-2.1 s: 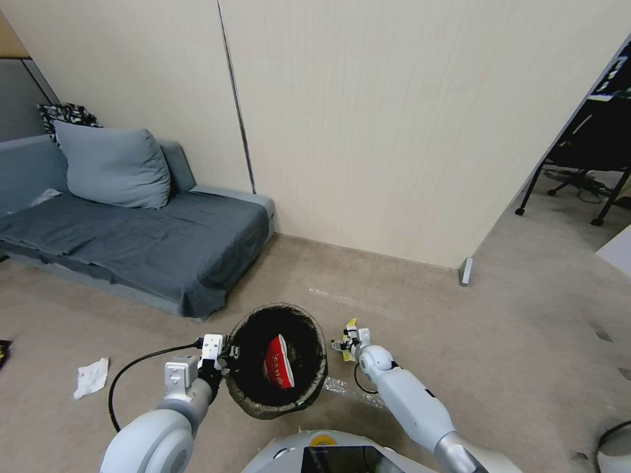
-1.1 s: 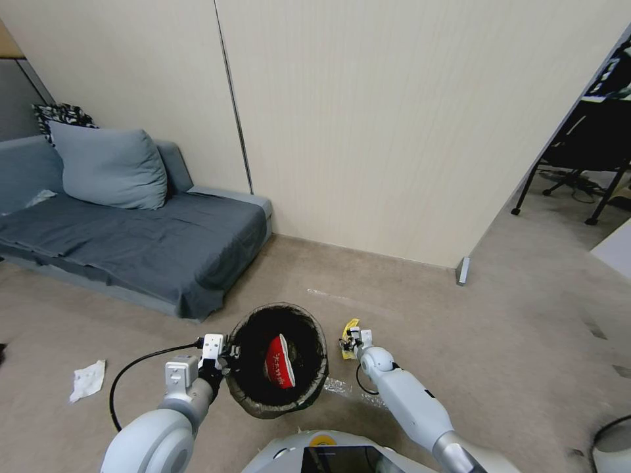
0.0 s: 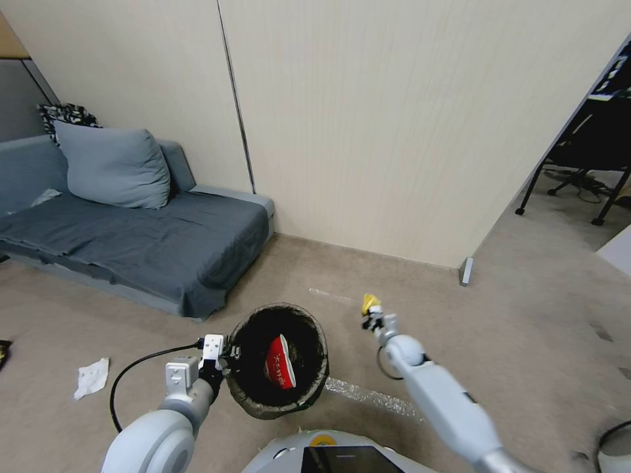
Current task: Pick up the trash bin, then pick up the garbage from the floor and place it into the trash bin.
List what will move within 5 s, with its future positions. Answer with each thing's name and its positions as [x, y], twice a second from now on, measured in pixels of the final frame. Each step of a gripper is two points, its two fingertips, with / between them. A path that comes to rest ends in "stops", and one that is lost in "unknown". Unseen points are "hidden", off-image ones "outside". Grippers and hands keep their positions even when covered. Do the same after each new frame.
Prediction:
yellow snack wrapper: [371, 306] [369, 263] [352, 248] [311, 278] [270, 308] [259, 327] [248, 346] [258, 362] [273, 377] [275, 374] [276, 370]
robot's right gripper: [366, 309]/[366, 309] [370, 261]/[370, 261] [338, 246]/[338, 246] [287, 291]/[287, 291] [262, 328]/[261, 328] [249, 345]/[249, 345] [251, 355]/[239, 367] [269, 343]/[239, 373] [290, 323]/[259, 350] [346, 258]/[315, 273] [419, 247]/[383, 253]

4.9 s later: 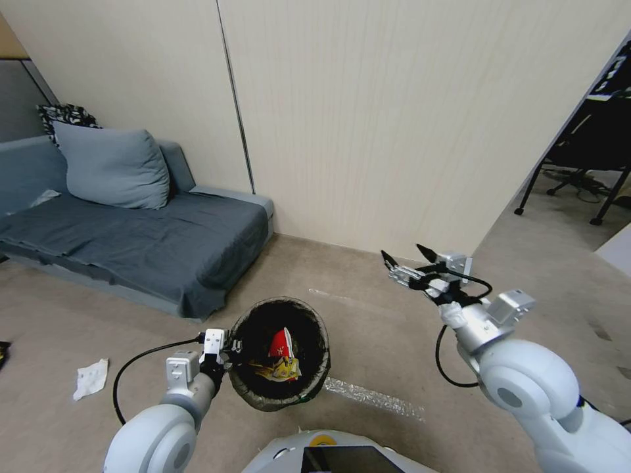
white crumpled tissue: [91, 378] [91, 378] [91, 378] [91, 378] [104, 369] [133, 348] [163, 327] [192, 309] [220, 297] [249, 286] [279, 282]
robot's right gripper: [397, 243]/[363, 251] [464, 267]/[419, 269] [452, 294]/[405, 296] [448, 305]/[403, 305] [446, 313]/[402, 312] [443, 319]/[400, 318] [439, 320]/[396, 320] stops

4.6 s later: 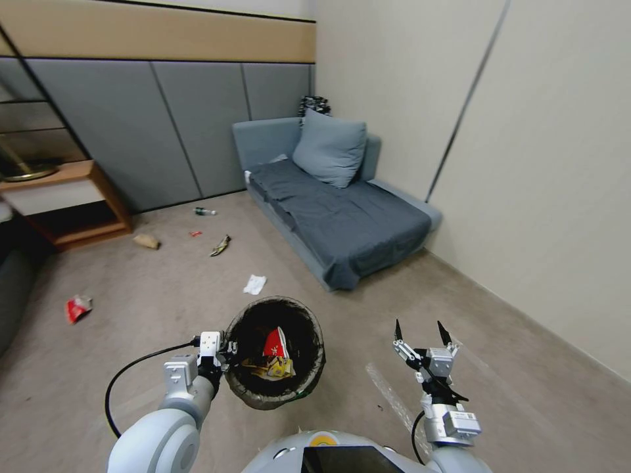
white crumpled tissue: [254, 285] [285, 281] [316, 278] [344, 279] [354, 280] [355, 282] [356, 285] [357, 289] [358, 294] [358, 299] [360, 304]

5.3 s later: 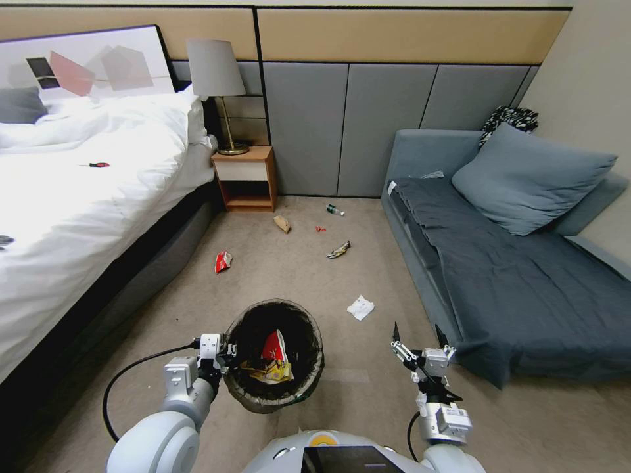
black-lined trash bin: [274, 356] [275, 355] [274, 356] [274, 356] [271, 360] [265, 352] [264, 341] [264, 334] stops
yellow snack wrapper: [269, 371] [269, 371] [269, 371] [269, 371] [266, 375] [259, 368] [259, 356] [260, 349] stops
red snack bag: [274, 353] [274, 352] [274, 353] [274, 353] [272, 356] [266, 349] [266, 338] [267, 332] stops
robot's left gripper: [236, 336]/[237, 335] [236, 335]/[237, 335] [236, 336]/[236, 336] [236, 336]/[237, 336] [233, 340]/[234, 340] [229, 333]/[229, 333] [221, 315]/[222, 315] [226, 315]/[227, 315] stops
robot's right gripper: [435, 327]/[394, 325] [434, 327]/[394, 324] [435, 327]/[394, 324] [436, 327]/[395, 324] [427, 312]/[391, 311] [398, 305]/[369, 308] [369, 299]/[346, 301] [362, 303]/[341, 303] [364, 301]/[343, 302] [369, 302]/[348, 303] [373, 309]/[352, 309]

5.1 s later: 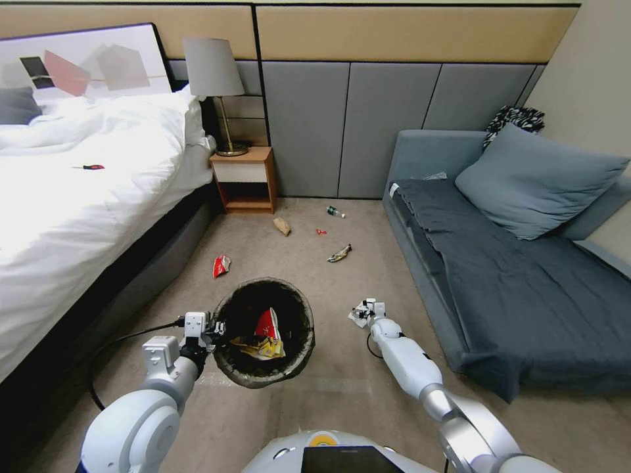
black-lined trash bin: [263, 333] [264, 334] [264, 335] [264, 337] [264, 337] [264, 337] [263, 336] [265, 326] [271, 317] [277, 316] [281, 314]
yellow snack wrapper: [260, 348] [260, 349] [260, 350] [260, 351] [260, 352] [260, 351] [260, 351] [261, 341] [267, 333] [271, 331] [275, 328]
white crumpled tissue: [362, 314] [362, 314] [362, 314] [362, 314] [362, 314] [364, 312] [366, 311] [368, 284] [359, 259] [322, 244] [288, 254]
red snack bag: [267, 330] [267, 331] [267, 332] [268, 334] [268, 334] [268, 334] [267, 333] [269, 323] [275, 314] [280, 313] [285, 310]
robot's left gripper: [226, 313]/[227, 313] [227, 315]/[227, 315] [227, 316]/[227, 316] [227, 316]/[227, 316] [227, 317]/[227, 317] [226, 317]/[227, 317] [226, 316]/[227, 316] [227, 305]/[227, 305] [235, 298]/[235, 298] [240, 294]/[241, 294] [245, 291]/[246, 291]
robot's right gripper: [373, 310]/[353, 310] [374, 314]/[354, 314] [375, 316]/[354, 317] [374, 318]/[354, 319] [372, 317]/[355, 318] [365, 318]/[359, 318] [364, 314]/[364, 314] [364, 283]/[364, 283] [351, 256]/[351, 256] [319, 245]/[319, 245] [282, 259]/[282, 259]

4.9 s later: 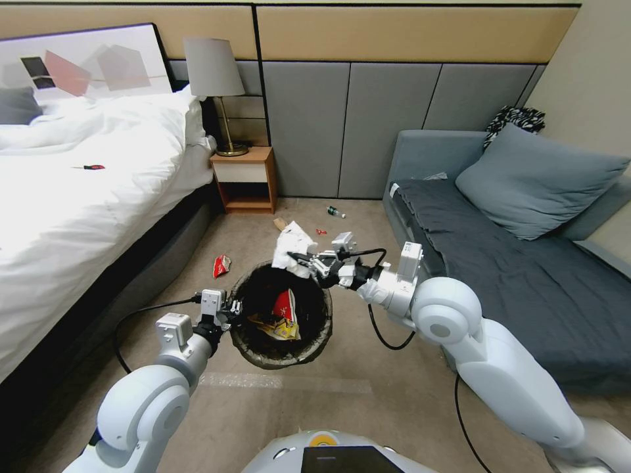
white crumpled tissue: [294, 249] [267, 274] [266, 298] [270, 312] [273, 328] [273, 329] [271, 331] [270, 337] stops
robot's right gripper: [287, 256]/[287, 256] [261, 284]/[261, 285] [259, 305]/[259, 306] [270, 303]/[256, 319] [280, 299]/[254, 327] [290, 279]/[264, 304] [342, 235]/[312, 243] [416, 258]/[382, 259] [435, 295]/[398, 294] [436, 301]/[399, 300] [436, 302]/[399, 301]

